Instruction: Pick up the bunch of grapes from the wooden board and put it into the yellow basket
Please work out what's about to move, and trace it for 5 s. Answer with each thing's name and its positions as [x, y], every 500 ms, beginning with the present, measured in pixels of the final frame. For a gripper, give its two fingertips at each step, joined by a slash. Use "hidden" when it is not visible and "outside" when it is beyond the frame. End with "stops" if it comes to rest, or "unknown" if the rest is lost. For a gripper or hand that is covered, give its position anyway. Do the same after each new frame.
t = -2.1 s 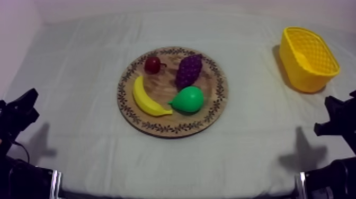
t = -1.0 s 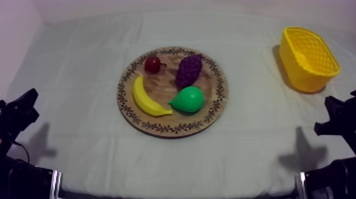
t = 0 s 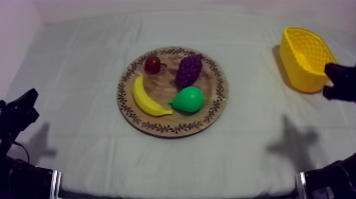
purple bunch of grapes: [189, 71] [189, 71] [189, 71] [189, 71] [189, 71] [189, 71] [189, 71] [189, 71] [189, 71] [190, 71] [202, 54]
robot's right gripper: [330, 73]/[331, 73] [310, 32]/[311, 32] [265, 1]/[265, 1] [227, 7]/[227, 7] [204, 8]/[204, 8] [196, 25]/[196, 25] [177, 45]/[206, 36] [178, 56]/[213, 45] [180, 70]/[212, 59] [180, 74]/[203, 66] [192, 59]/[213, 53]

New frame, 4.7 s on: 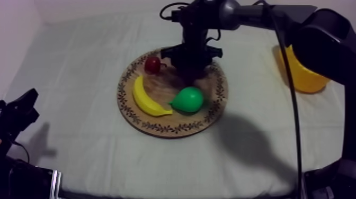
purple bunch of grapes: [190, 71] [210, 42] [257, 12] [301, 10] [320, 35] [313, 51] [306, 62] [307, 66] stops
robot's right gripper: [183, 71]/[204, 64] [201, 45]/[222, 39] [246, 10]/[268, 5] [296, 5]/[317, 3] [315, 34]/[335, 33] [309, 53]/[327, 51] [307, 43]/[332, 42] [321, 37]/[345, 38] [332, 52]/[352, 52] [326, 90]/[339, 88] [327, 99]/[329, 99]

